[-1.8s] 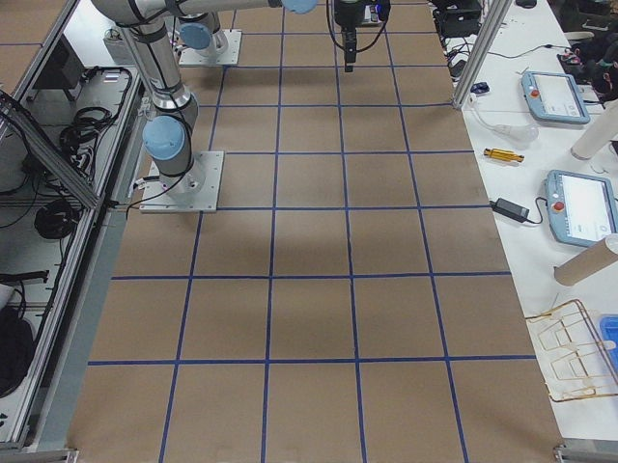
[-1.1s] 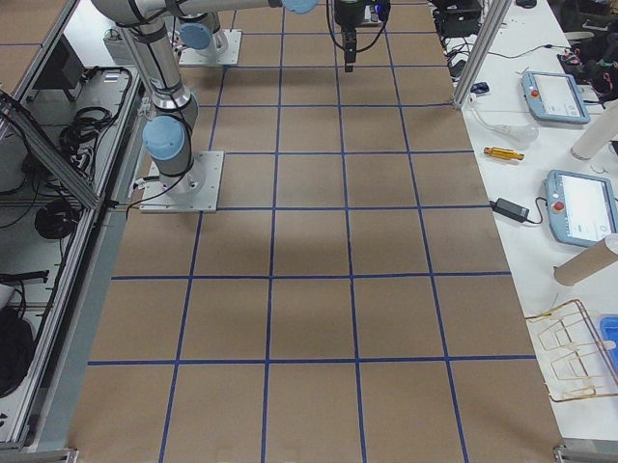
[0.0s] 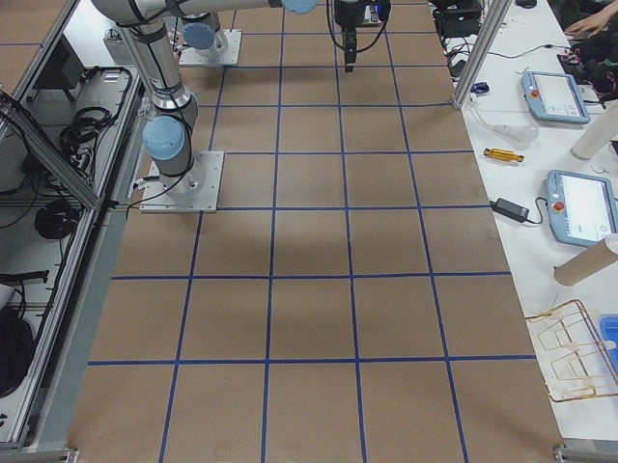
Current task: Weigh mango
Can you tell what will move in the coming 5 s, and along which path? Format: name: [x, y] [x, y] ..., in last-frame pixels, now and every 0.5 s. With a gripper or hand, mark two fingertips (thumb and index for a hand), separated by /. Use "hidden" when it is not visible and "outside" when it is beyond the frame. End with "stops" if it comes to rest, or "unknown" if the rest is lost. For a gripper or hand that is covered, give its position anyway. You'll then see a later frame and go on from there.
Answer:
human hand: [576, 34]/[565, 32] outside outside outside [531, 6]/[528, 3] stops

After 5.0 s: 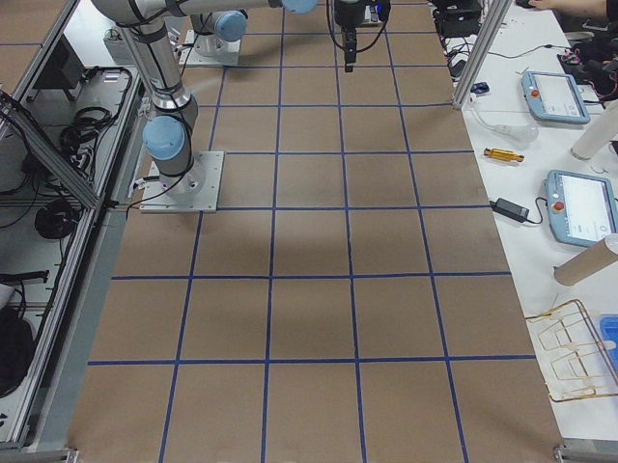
robot's left gripper: outside outside outside outside outside outside/[350, 0] [362, 6]/[350, 8] [360, 11]/[348, 13] [360, 12]/[348, 14] [361, 12]/[347, 14] [364, 0]/[346, 3]

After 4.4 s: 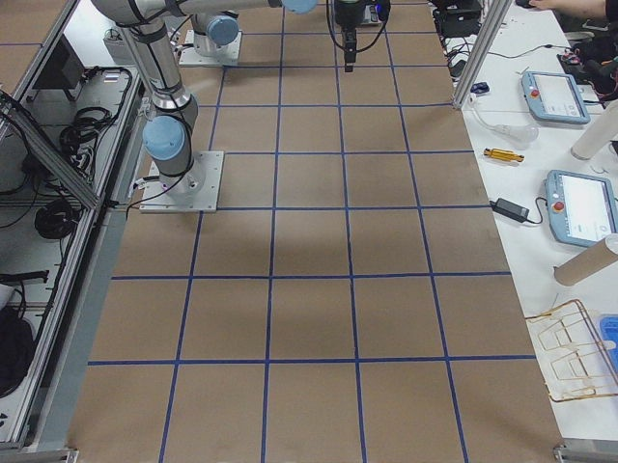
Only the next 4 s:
robot's left gripper: [360, 13]/[347, 14] [364, 2]/[347, 5] outside outside outside outside outside outside outside

